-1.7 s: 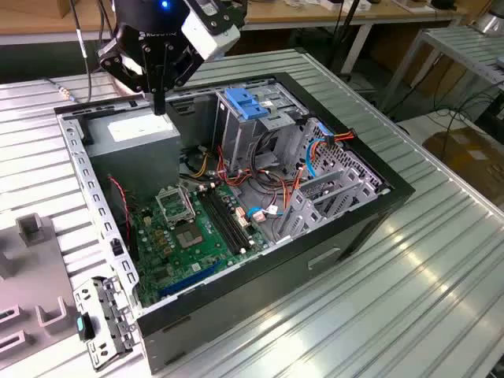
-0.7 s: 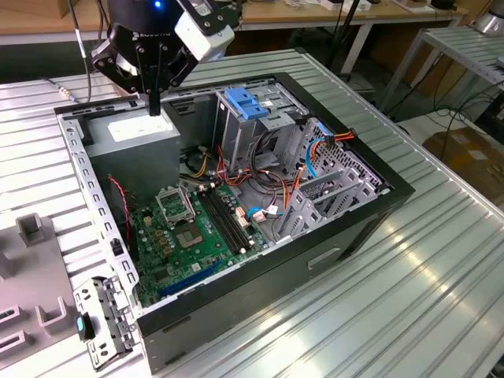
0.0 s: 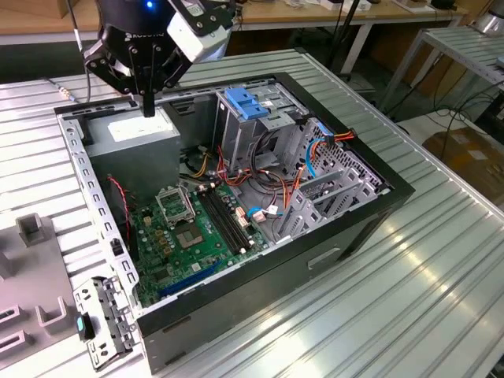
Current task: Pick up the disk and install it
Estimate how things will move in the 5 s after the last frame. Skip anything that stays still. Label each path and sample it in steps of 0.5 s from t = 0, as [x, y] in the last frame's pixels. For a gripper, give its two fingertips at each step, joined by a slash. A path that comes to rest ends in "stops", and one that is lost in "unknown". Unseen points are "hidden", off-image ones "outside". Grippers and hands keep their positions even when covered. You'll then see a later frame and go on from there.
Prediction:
gripper: [151, 114]/[150, 114] [148, 115]/[148, 115] [146, 115]/[145, 115] [143, 116]/[143, 116] [140, 117]/[140, 117] [136, 118]/[136, 118] [133, 118]/[133, 118] [130, 119]/[130, 119] [126, 120]/[126, 120] [122, 121]/[122, 121] [118, 122]/[118, 122]

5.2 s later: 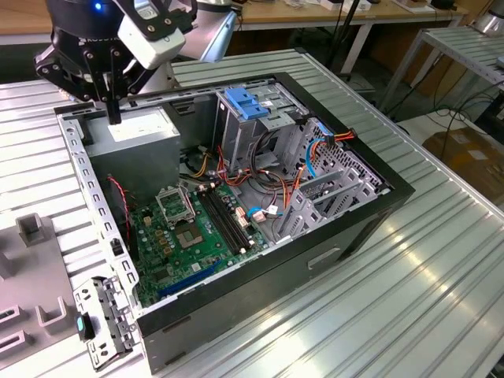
gripper: [117, 122]/[116, 122] [113, 123]/[112, 123] [109, 124]/[108, 124] [104, 125]/[104, 125] [101, 125]/[100, 125] [96, 126]/[96, 127] [89, 128]/[88, 128] [88, 128]/[88, 128] [87, 129]/[86, 129] [79, 130]/[79, 130] [72, 132]/[72, 132]

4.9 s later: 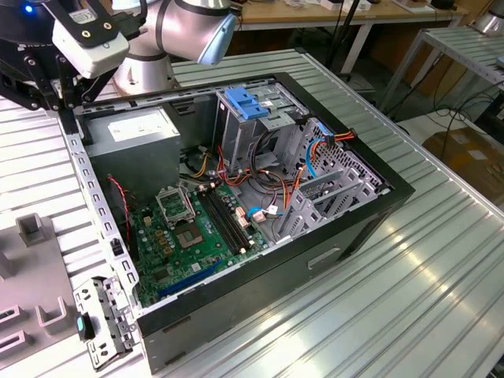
gripper: [74, 132]/[74, 132] [64, 134]/[64, 134] [56, 136]/[56, 136] [42, 139]/[42, 139] [22, 143]/[21, 143] [5, 146]/[5, 147] [1, 147]/[1, 147] [1, 147]/[0, 148] outside outside outside

